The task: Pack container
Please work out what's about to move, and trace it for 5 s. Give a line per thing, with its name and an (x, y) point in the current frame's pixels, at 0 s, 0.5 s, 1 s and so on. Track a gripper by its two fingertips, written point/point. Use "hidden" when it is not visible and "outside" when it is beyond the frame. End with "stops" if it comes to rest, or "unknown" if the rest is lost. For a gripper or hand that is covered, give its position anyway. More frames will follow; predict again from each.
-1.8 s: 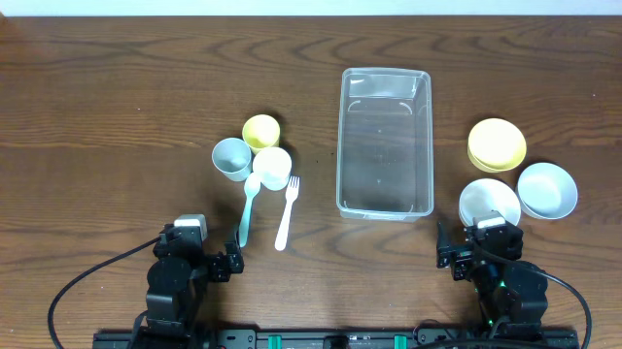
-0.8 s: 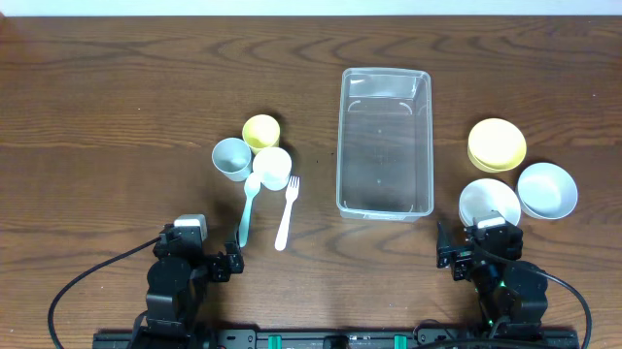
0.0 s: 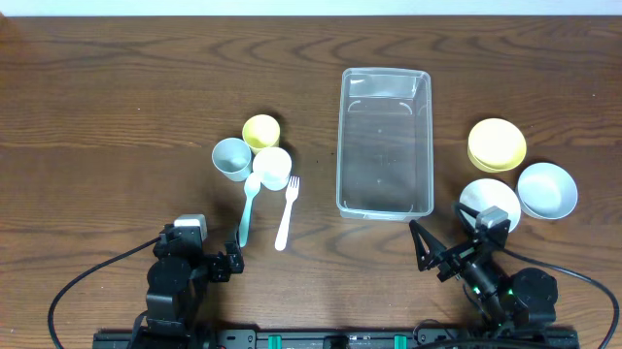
pale gray-blue bowl: (546, 191) (546, 191) (546, 191) (546, 191) (547, 194) (566, 189) (468, 117) (399, 101) (382, 114) stops
robot's right gripper: (412, 221)/(451, 204) (462, 179)/(518, 184) (533, 152)/(585, 179) (575, 198)/(610, 233) (558, 214)/(576, 233) (588, 219)/(588, 219) (488, 125)/(488, 125) (415, 112)/(415, 112) (393, 110)/(411, 114) (509, 137)/(538, 151) (500, 198)/(521, 213)

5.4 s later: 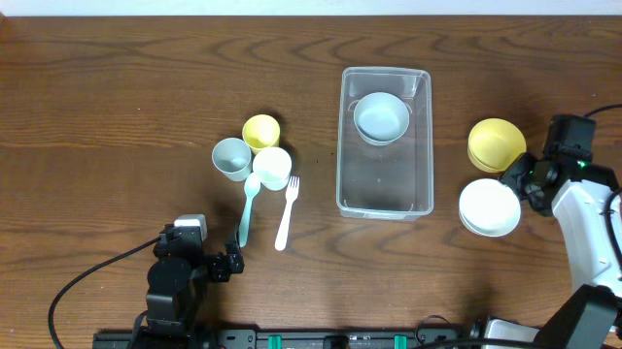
yellow bowl: (497, 145) (489, 109) (475, 86) (472, 81) (472, 81) (475, 94) (458, 49) (430, 62) (401, 94) (378, 119) (378, 119)
robot's right gripper: (511, 177)/(534, 195) (498, 161)/(518, 178) (506, 134)/(525, 151) (515, 74)/(535, 88) (490, 90)/(510, 103) (495, 106)/(495, 106) (504, 48)/(504, 48) (408, 110)/(408, 110) (387, 101)/(411, 105) (492, 128)/(534, 143) (501, 199)/(533, 219)

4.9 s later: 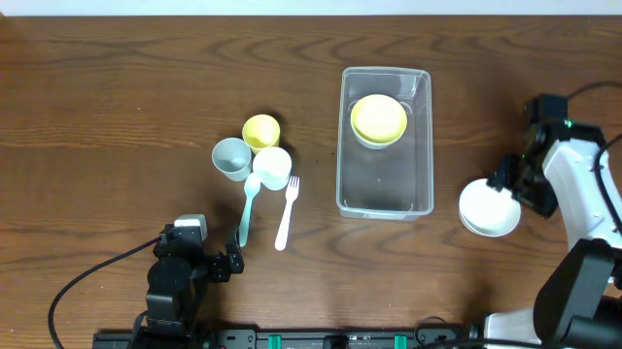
white bowl: (490, 207) (484, 199) (456, 132) (397, 100) (375, 108) (376, 116) stops
robot's left gripper: (190, 224)/(237, 225) (190, 224)/(237, 225) (190, 224)/(237, 225) (190, 224)/(237, 225) (190, 224)/(237, 225) (190, 224)/(237, 225) (190, 224)/(237, 225) (190, 224)/(237, 225) (190, 224)/(237, 225) (191, 222)/(238, 224) (192, 213)/(240, 213)
robot's right gripper: (501, 191)/(535, 210) (502, 220)/(502, 220) (508, 130)/(508, 130) (397, 101)/(397, 101) (380, 111)/(398, 116) (511, 90)/(545, 111) (469, 116)/(471, 117) (394, 117)/(394, 117) (397, 112)/(397, 112) (536, 122)/(546, 132) (554, 124)/(586, 166)

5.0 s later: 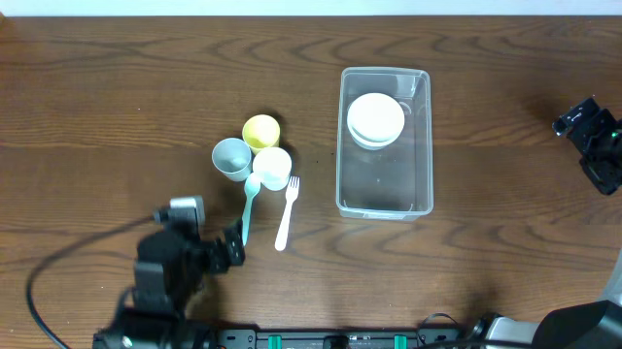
gray-blue cup: (232, 159) (232, 159) (233, 159) (231, 157) (225, 152) (303, 131) (363, 162) (362, 167) stops
robot's left gripper: (194, 218)/(241, 218) (195, 153)/(246, 157) (183, 167)/(229, 157) (214, 158)/(218, 157) (207, 148)/(208, 148) (323, 120)/(324, 121) (348, 157)/(349, 157) (347, 157)/(355, 160) (312, 128)/(331, 135) (245, 160)/(265, 159) (262, 176)/(263, 175)

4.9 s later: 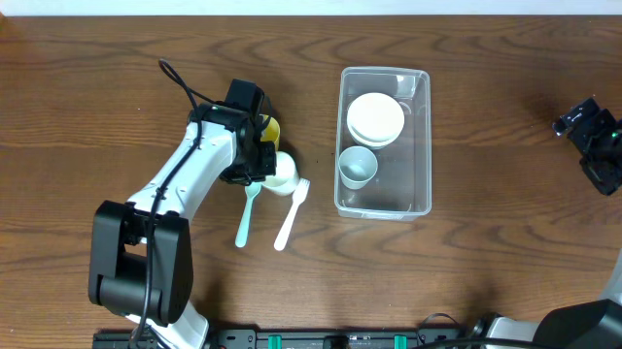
white cup: (279, 174) (290, 167) (345, 145) (365, 165) stops
yellow cup: (261, 136) (261, 136) hidden (261, 136) (261, 136) (263, 136) (282, 134) (327, 124) (354, 149) (364, 158) (364, 157)
robot's left gripper: (262, 175)/(263, 174) (261, 152)/(262, 152) (348, 144)/(349, 144) (344, 157)/(349, 159) (290, 119)/(318, 127) (232, 134)/(258, 132) (250, 149)/(250, 149) (315, 118)/(316, 118) (351, 149)/(352, 150) (316, 135)/(360, 155) (222, 147)/(273, 156)

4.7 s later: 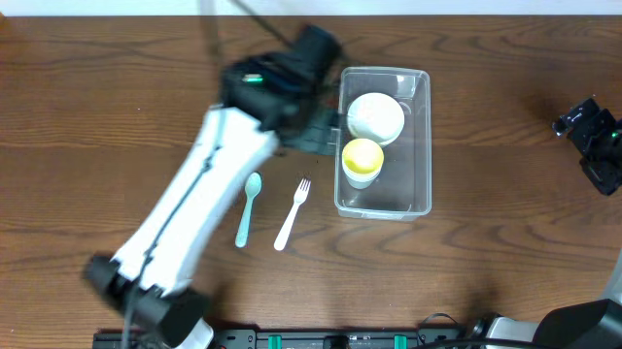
light blue plastic spoon: (248, 208) (248, 208) (248, 208) (244, 218) (278, 150) (410, 170) (425, 175) (418, 167) (405, 168) (388, 170) (388, 170)
robot's left gripper: (272, 120)/(323, 137) (224, 178)/(268, 185) (231, 208)/(262, 213) (244, 215)/(246, 216) (290, 142)/(292, 143) (417, 162)/(419, 163) (429, 167)/(431, 168) (422, 158)/(424, 159) (404, 152)/(427, 159) (276, 125)/(308, 133) (265, 193)/(288, 202)

